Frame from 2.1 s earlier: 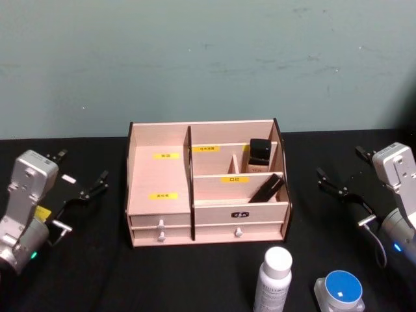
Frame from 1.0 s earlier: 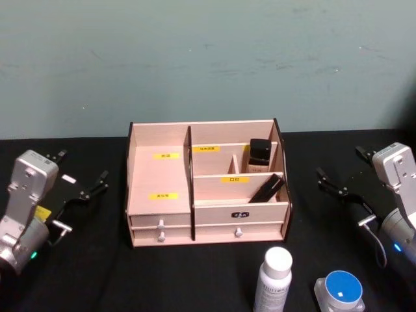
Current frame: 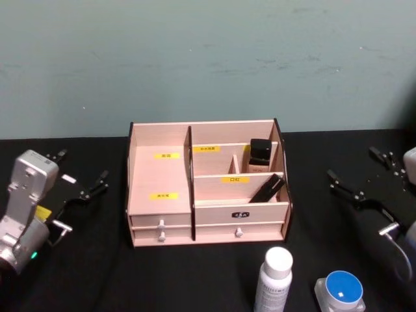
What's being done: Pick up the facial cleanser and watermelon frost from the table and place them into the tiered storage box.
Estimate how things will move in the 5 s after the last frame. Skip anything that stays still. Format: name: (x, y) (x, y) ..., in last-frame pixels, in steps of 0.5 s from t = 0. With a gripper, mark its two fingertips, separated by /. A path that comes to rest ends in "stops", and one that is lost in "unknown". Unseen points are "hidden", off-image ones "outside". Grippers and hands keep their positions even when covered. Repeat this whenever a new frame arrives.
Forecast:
clear jar with blue lid: (339, 296) (339, 296) (339, 296) (339, 296) (339, 296) (339, 296) (339, 296) (339, 296) (339, 295) (338, 284) (337, 273)
robot's right gripper: (335, 171)/(375, 149) (335, 203)/(375, 179) (348, 253)/(387, 229) (336, 278)/(372, 253) (330, 291)/(366, 266) (329, 297)/(364, 272) (326, 295)/(361, 270) (326, 295)/(362, 271) (331, 291)/(356, 273) (331, 291)/(356, 273) (329, 273)/(355, 256)

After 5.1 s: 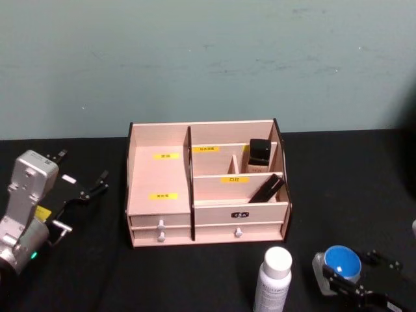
clear jar with blue lid: (337, 270) (321, 214) (306, 158) (268, 137) (219, 143) (179, 152) (158, 162) (157, 171) (159, 175) stops
robot's right gripper: (330, 265)/(355, 249) (329, 194)/(356, 175) (311, 136)/(334, 115) (261, 133)/(281, 112) (213, 140)/(230, 118) (173, 147)/(187, 124) (151, 159)/(164, 137) (151, 167)/(164, 146) (154, 170)/(168, 149) (156, 168)/(175, 139) (192, 144)/(217, 111)

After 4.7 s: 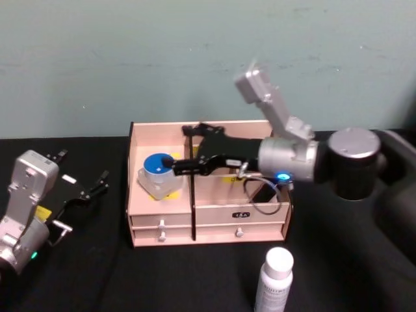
robot's right gripper: (165, 157)/(186, 126) (214, 154)/(241, 120) (247, 209)/(275, 171) (260, 236)/(289, 198) (267, 260)/(295, 222) (270, 277)/(298, 241) (270, 288)/(298, 253) (268, 291)/(295, 256) (262, 290)/(289, 256) (256, 285)/(283, 252) (258, 282)/(281, 255)

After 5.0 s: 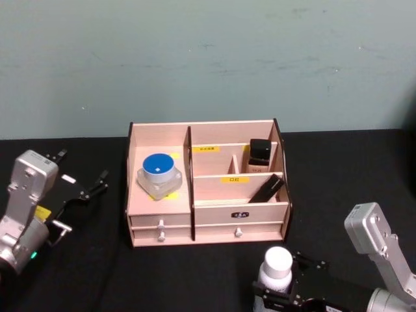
white bottle: (273, 284) (275, 281) (276, 272) (262, 214) (245, 168) (226, 140) (216, 137) (218, 140) (218, 145) (213, 151) (215, 153)
robot's right gripper: (258, 282)/(281, 255) (261, 278)/(278, 258) (263, 266)/(279, 247) (252, 211)/(269, 191) (230, 158)/(247, 139) (213, 137)/(229, 120) (203, 133)/(218, 116) (206, 136)/(221, 120) (206, 142)/(220, 126) (201, 148)/(216, 133) (199, 151)/(219, 130)

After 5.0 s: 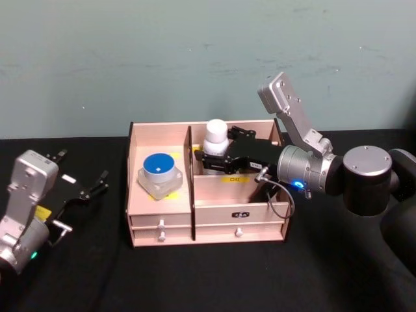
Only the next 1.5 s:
robot's right gripper: (199, 151)/(219, 130) (202, 138)/(228, 112) (240, 90)/(275, 63) (316, 87)/(360, 69)

